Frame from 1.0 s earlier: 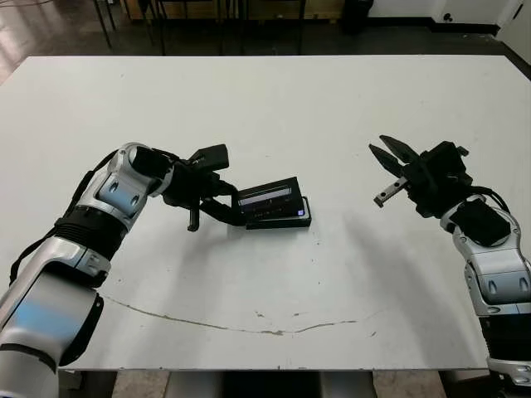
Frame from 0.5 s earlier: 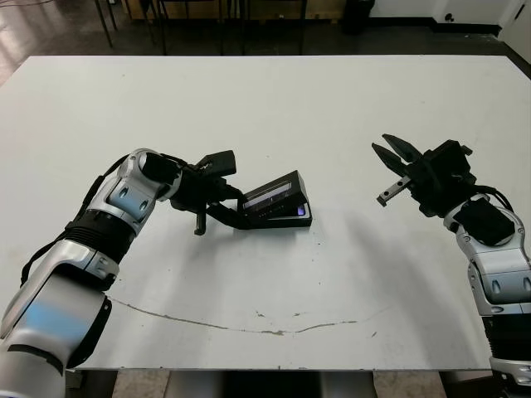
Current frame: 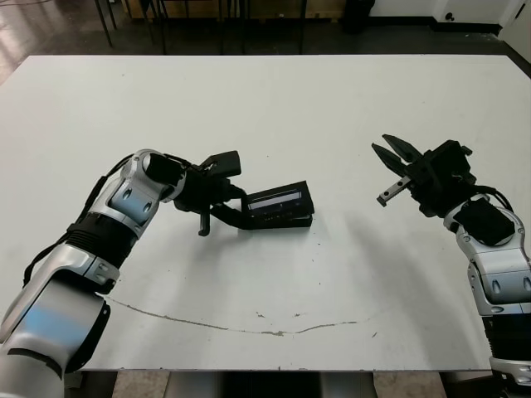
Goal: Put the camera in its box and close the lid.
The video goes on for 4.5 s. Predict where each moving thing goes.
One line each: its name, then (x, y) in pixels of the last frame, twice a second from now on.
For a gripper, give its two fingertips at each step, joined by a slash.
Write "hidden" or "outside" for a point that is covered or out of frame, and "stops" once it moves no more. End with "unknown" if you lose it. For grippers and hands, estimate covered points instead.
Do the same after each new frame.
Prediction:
black box lid with window: (279, 202) (282, 208) (283, 212) (279, 212) stops
left gripper: (252, 198)/(256, 227) (256, 198)/(260, 228) (256, 198)/(258, 231) (246, 192)/(243, 240) (202, 177)/(200, 244) (168, 100)/(217, 132) (261, 133)/(275, 137) (270, 180)/(281, 184) (222, 151)/(233, 153) (159, 104)/(172, 103)
right gripper: (371, 143)/(382, 134) (371, 143)/(382, 134) (371, 144)/(382, 134) (369, 144)/(380, 135) (368, 142)/(379, 133) (355, 136)/(365, 127) (358, 129)/(368, 120) (361, 129)/(373, 120) (363, 126)/(375, 118) (364, 122)/(376, 115)

